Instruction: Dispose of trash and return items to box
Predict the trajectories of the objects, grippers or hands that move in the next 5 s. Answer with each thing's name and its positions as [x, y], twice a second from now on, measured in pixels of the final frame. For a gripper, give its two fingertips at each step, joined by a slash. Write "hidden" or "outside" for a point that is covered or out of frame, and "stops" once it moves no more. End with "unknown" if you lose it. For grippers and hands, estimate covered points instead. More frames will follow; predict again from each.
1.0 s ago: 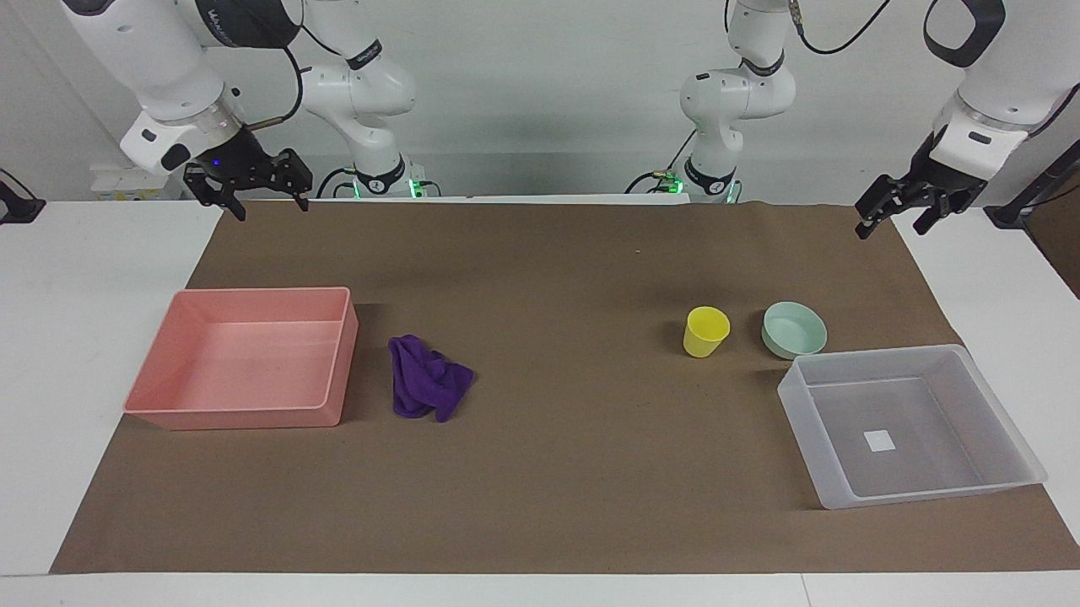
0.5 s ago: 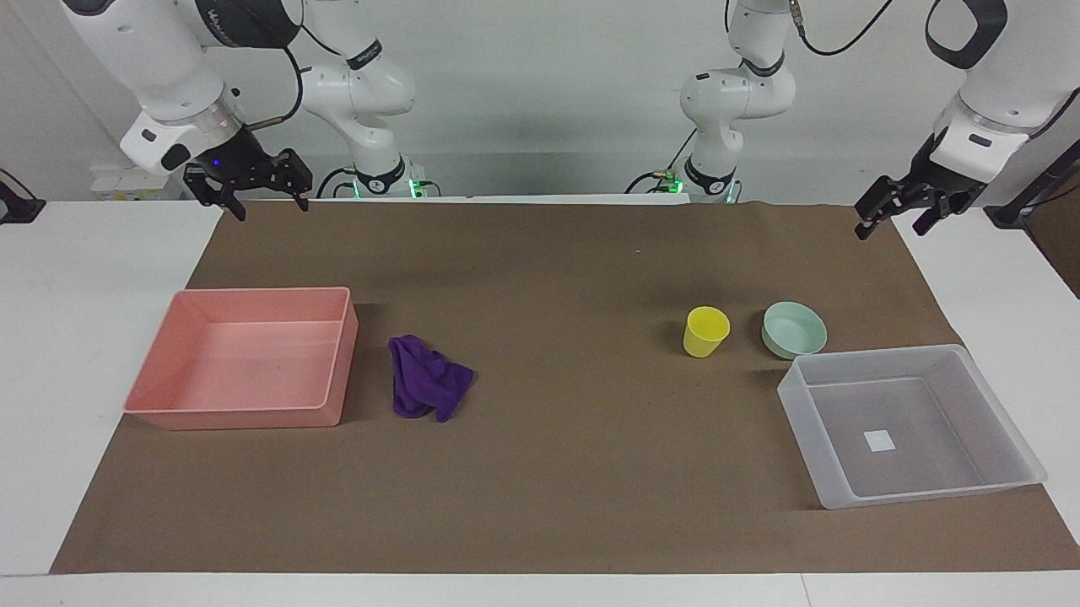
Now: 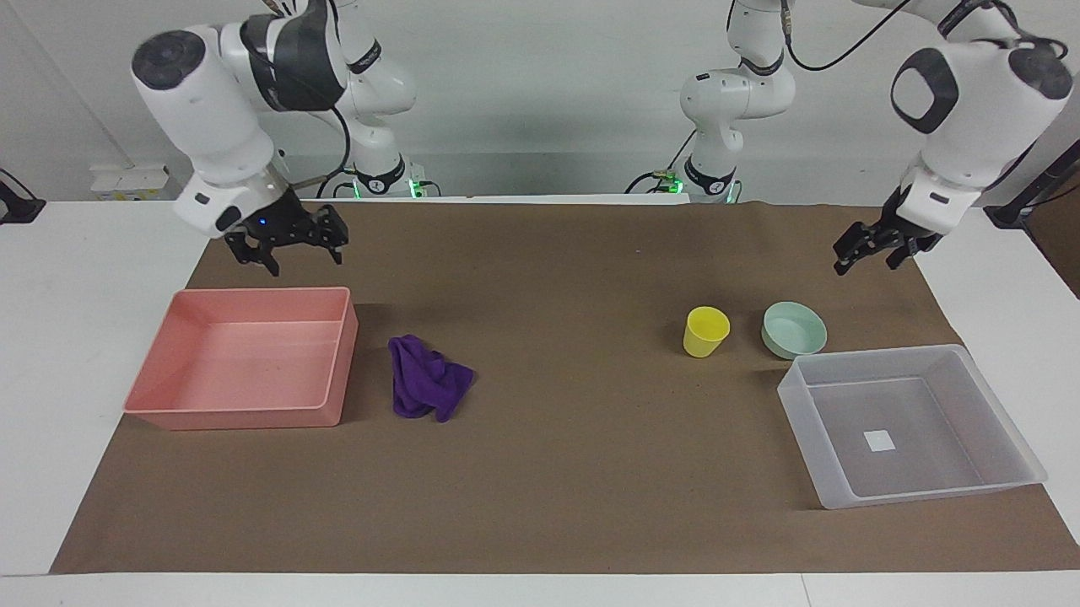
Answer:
purple cloth: [429, 378] [429, 378] [430, 384] [434, 386] [392, 353] [291, 307] [272, 324] [289, 342] [293, 353] stops
pale green bowl: [793, 329] [793, 329] [780, 321] [781, 311] [844, 298] [875, 401] [879, 437] stops
robot's left gripper: [843, 271]/[891, 265] [790, 307]/[829, 300] [790, 321]/[802, 318] [802, 312]/[806, 311] [871, 288]/[875, 287] [899, 396]/[902, 395] [901, 432]/[904, 430] [896, 431]/[926, 419] [783, 343]/[829, 331] [699, 320]/[742, 312] [708, 320]/[737, 314]
robot's right gripper: [279, 271]/[337, 260] [360, 356]/[412, 341] [401, 389]/[439, 376] [418, 379]/[421, 378] [380, 334]/[384, 334] [273, 285]/[277, 285] [253, 306]/[256, 306] [265, 336]/[278, 335] [247, 319]/[299, 311] [282, 279]/[335, 271] [266, 238]/[323, 229]

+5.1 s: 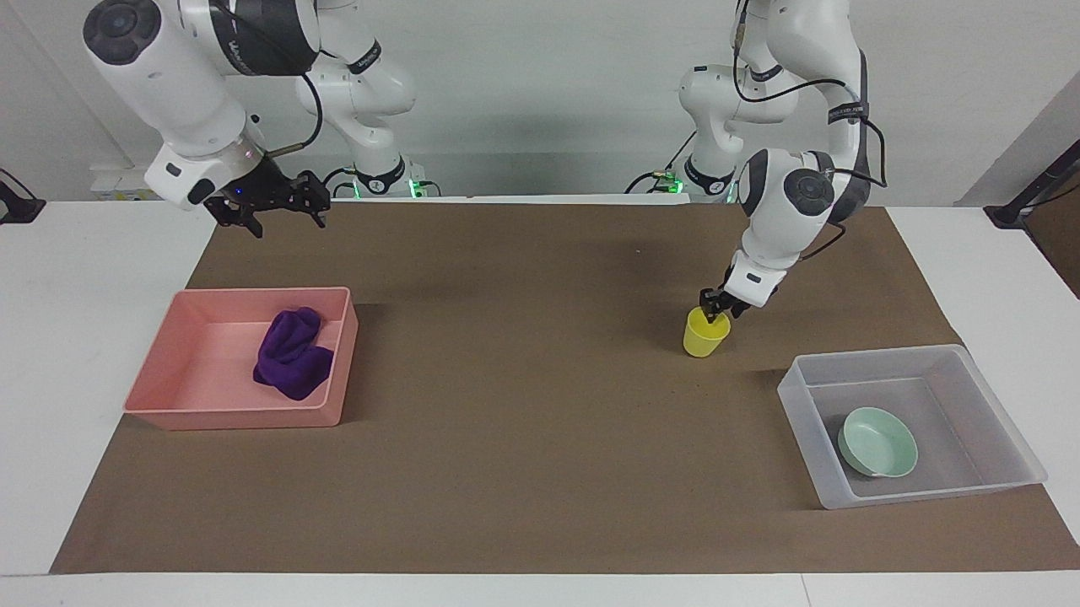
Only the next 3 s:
yellow cup: [705, 330] [717, 338] [846, 361] [892, 422] [877, 427] stops
robot's left gripper: [710, 321]/[735, 316] [733, 334]/[734, 334] [863, 348]/[864, 347] [912, 410]/[913, 409] [886, 419]/[895, 411] [889, 358]/[931, 341] [841, 256]/[892, 251]
robot's right gripper: [262, 231]/[320, 222] [253, 219]/[312, 211] [248, 210]/[309, 201] [247, 208]/[308, 200] [247, 208]/[307, 200] [242, 208]/[302, 200] [221, 206]/[280, 201]

